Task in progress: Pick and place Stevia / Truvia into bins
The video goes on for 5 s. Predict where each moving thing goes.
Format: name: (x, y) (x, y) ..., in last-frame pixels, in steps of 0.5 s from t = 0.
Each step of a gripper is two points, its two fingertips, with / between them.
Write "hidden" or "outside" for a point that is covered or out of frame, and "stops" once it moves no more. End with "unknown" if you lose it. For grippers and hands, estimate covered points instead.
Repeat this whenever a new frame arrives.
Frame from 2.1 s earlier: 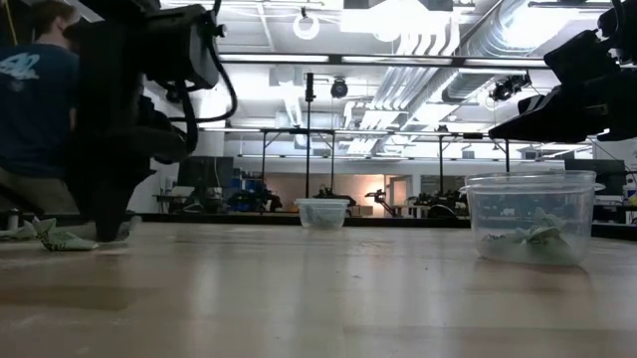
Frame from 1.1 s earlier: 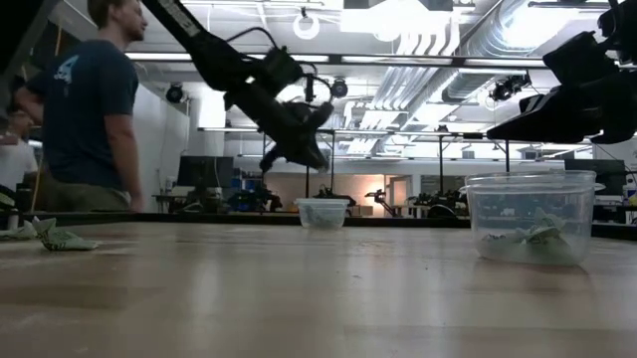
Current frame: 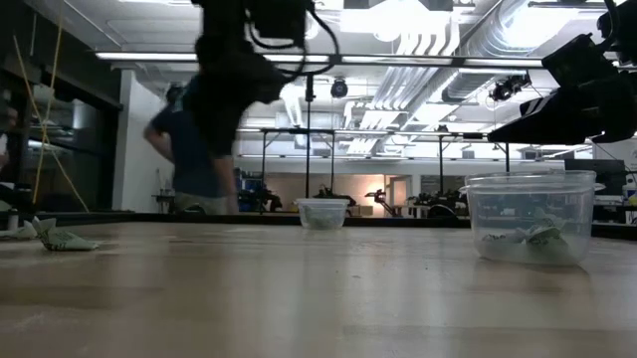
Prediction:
green sweetener packet: (63, 238) (63, 238) (63, 238) (63, 238) (81, 234) (174, 210) (268, 186) (322, 186) (318, 216) stops
robot's left gripper: (218, 158)/(230, 155) (108, 170)/(111, 177) (99, 197)/(95, 196) (73, 229)/(69, 233) (63, 259)/(60, 261) (300, 192)/(300, 193) (321, 178)/(322, 178) (298, 182)/(310, 180) (125, 172)/(126, 174) (27, 215)/(12, 225) outside

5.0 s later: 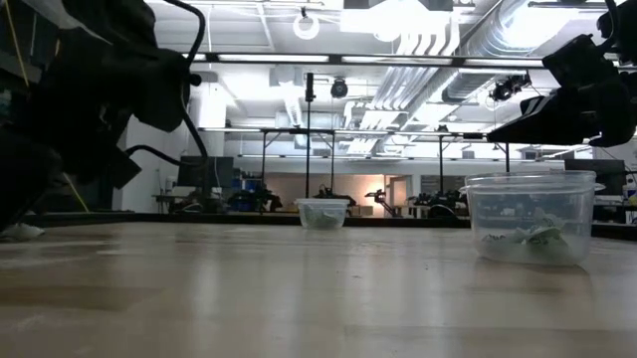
green sweetener packet: (20, 232) (167, 209) (278, 158) (305, 168) (316, 194) (324, 215) stops
robot's left gripper: outside (126, 239)/(125, 239) (296, 153)/(296, 153) (318, 175)/(319, 174) (326, 148)/(333, 142) (268, 83)/(269, 82) (186, 68)/(186, 66) (170, 92)/(169, 91) (150, 85)/(149, 84) (159, 93)/(145, 82) (163, 96)/(141, 79)
robot's right gripper: (490, 136)/(490, 136) (491, 139)/(491, 139) (491, 142)/(491, 142) (490, 142)/(490, 142) (490, 143)/(490, 143) (488, 136)/(488, 136) (485, 119)/(485, 119) (506, 64)/(506, 64) (492, 89)/(492, 89) (493, 96)/(493, 96) (493, 96)/(493, 96)

